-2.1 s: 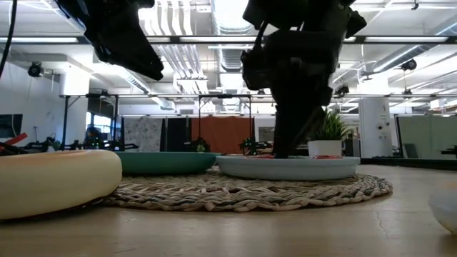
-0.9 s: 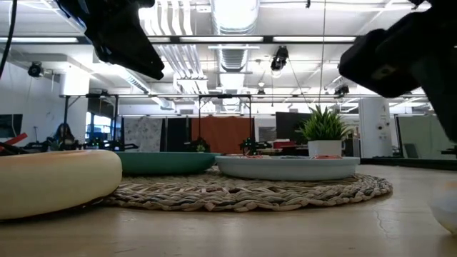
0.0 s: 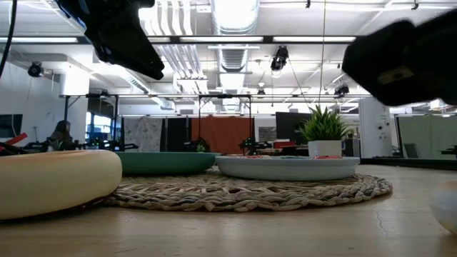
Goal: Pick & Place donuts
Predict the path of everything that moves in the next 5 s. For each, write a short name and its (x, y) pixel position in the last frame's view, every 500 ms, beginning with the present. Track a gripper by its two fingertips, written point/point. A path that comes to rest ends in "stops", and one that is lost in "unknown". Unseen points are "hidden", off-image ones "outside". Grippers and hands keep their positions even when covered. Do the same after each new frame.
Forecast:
small orange-glazed donut: (450, 207) (438, 198) (300, 89) (269, 39) (258, 18) (258, 18) (257, 19) (267, 51) (278, 83) (288, 115) (288, 135)
robot's left gripper: (161, 74)/(163, 68) (161, 74)/(163, 68) (172, 61)/(175, 52) (210, 8)/outside (234, 14)/(248, 10) (249, 14)/(263, 10) (249, 26)/(261, 24) (253, 35)/(253, 35) (242, 85)/(242, 85) (276, 125)/(275, 125) (281, 146)/(281, 147)
robot's right gripper: outside outside (298, 85)/(298, 86) (267, 36)/(267, 37) (255, 13)/(255, 13) (254, 15)/(254, 15) (254, 14)/(254, 14) outside/(255, 15) outside/(318, 16) (315, 1)/(322, 25) (315, 1)/(322, 25)

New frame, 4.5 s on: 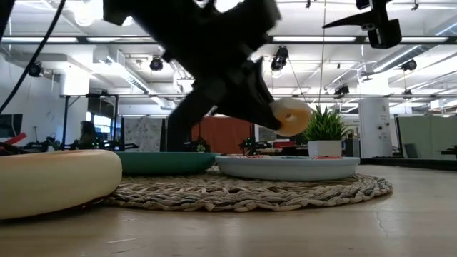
small orange-glazed donut: (291, 117) (288, 137) (286, 155) (287, 161) stops
robot's left gripper: (277, 127)/(277, 127) (282, 147)/(282, 147) (263, 150)/(257, 159) (203, 76)/(199, 75) outside (34, 112)/outside (28, 65)/outside (11, 92)/outside (18, 147)/outside (11, 183)/outside (45, 124)/(44, 124)
robot's right gripper: (315, 2)/(322, 26) (315, 1)/(322, 25) (314, 2)/(322, 26) (313, 8)/(321, 33) (289, 29)/(299, 55) (284, 28)/(295, 56) (285, 27)/(294, 55) (280, 32)/(290, 59) (280, 33)/(290, 59) (281, 35)/(291, 61) (284, 25)/(292, 52)

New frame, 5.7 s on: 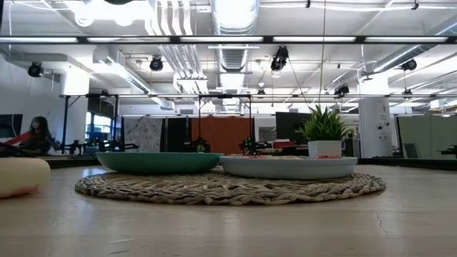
small orange-glazed donut: (288, 161) (288, 161) (288, 161) (288, 161) (288, 161) (288, 161) (288, 161) (288, 161) (301, 161) stops
chocolate-frosted donut: hidden (170, 0) (181, 1) (181, 2) (181, 9) (181, 43) (182, 94) (182, 146) (203, 154) stops
green plate: (159, 162) (159, 162) (159, 162) (159, 162) (159, 162) (159, 162) (158, 162) (157, 163) (169, 163) stops
pale blue plate: (288, 167) (288, 167) (288, 167) (288, 167) (288, 167) (288, 167) (288, 167) (288, 167) (302, 167) stops
robot's left gripper: outside outside outside outside outside (179, 19)/(184, 6) outside outside outside (80, 43)/(77, 28) outside
robot's right gripper: outside outside outside outside outside (196, 12)/(196, 13) (187, 102)/(188, 102) (187, 136)/(188, 136) (209, 130)/(215, 134) (210, 91)/(214, 94) (226, 86)/(228, 89)

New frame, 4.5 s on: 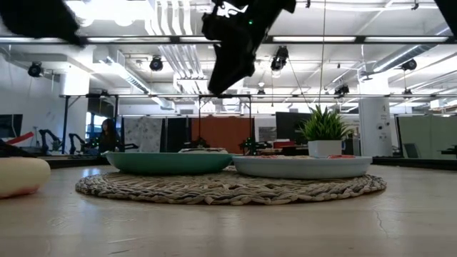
pink donut with white drizzle: (14, 177) (14, 177) (14, 177) (11, 178) (19, 160) (96, 6) (151, 16) (165, 13) (170, 34) (169, 70) (169, 106)
robot's left gripper: (80, 43)/(77, 28) outside outside outside outside outside outside outside outside (176, 28)/(179, 11) outside
robot's right gripper: (210, 91)/(214, 94) (226, 86)/(228, 89) (228, 90)/(230, 93) (227, 90)/(229, 93) (226, 85)/(227, 89) (213, 32)/(205, 38) (201, 4)/(187, 12) outside outside/(185, 3) (201, 22)/(201, 23) (189, 80)/(190, 81)

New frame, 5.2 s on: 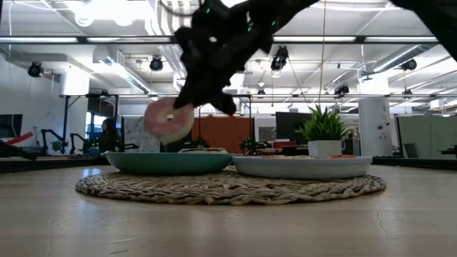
pink donut with white drizzle: (169, 120) (163, 143) (183, 141) (186, 147) (189, 151) stops
green plate: (169, 163) (169, 163) (182, 162) stops
robot's left gripper: outside outside outside outside outside (44, 74)/(42, 64) outside outside outside outside (29, 2)/(28, 0)
robot's right gripper: (177, 105)/(178, 106) (168, 132)/(170, 134) (187, 132)/(193, 134) (193, 145)/(200, 148) (202, 145)/(209, 145) (205, 109)/(210, 110) (228, 84)/(231, 85) (247, 92)/(248, 92) (246, 90)/(248, 90) (243, 88)/(246, 89) (219, 53)/(215, 58)

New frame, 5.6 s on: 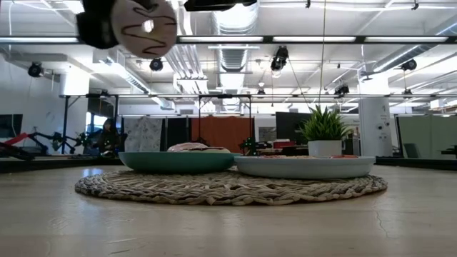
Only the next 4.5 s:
pink donut with white drizzle: (189, 151) (189, 151) (189, 151) (189, 151) (189, 151) (189, 151) (192, 150) (202, 150) (208, 151) (208, 151)
pale pink donut with chocolate drizzle: (145, 25) (162, 22) (179, 19) (190, 18) (192, 36) (174, 87) (153, 133) (165, 144) (176, 145) (177, 144)
green plate: (180, 162) (180, 162) (180, 162) (180, 162) (180, 162) (180, 162) (181, 162) (187, 162) stops
robot's left gripper: (150, 9)/(150, 8) (186, 3)/(186, 2) (193, 4)/(193, 3) (194, 3)/(195, 2) (194, 24)/(196, 16) (151, 43)/(156, 33) (127, 11)/outside (111, 18)/(114, 6) (108, 17)/(110, 5) (108, 16)/(111, 4)
robot's right gripper: (195, 2)/(187, 6) (199, 5)/(190, 10) (206, 8)/(194, 12) (205, 9)/(195, 13) (203, 22)/(202, 23) (193, 85)/(193, 87) (156, 132)/(157, 133) (164, 134)/(171, 136) (172, 138)/(183, 140) (184, 133)/(192, 132)

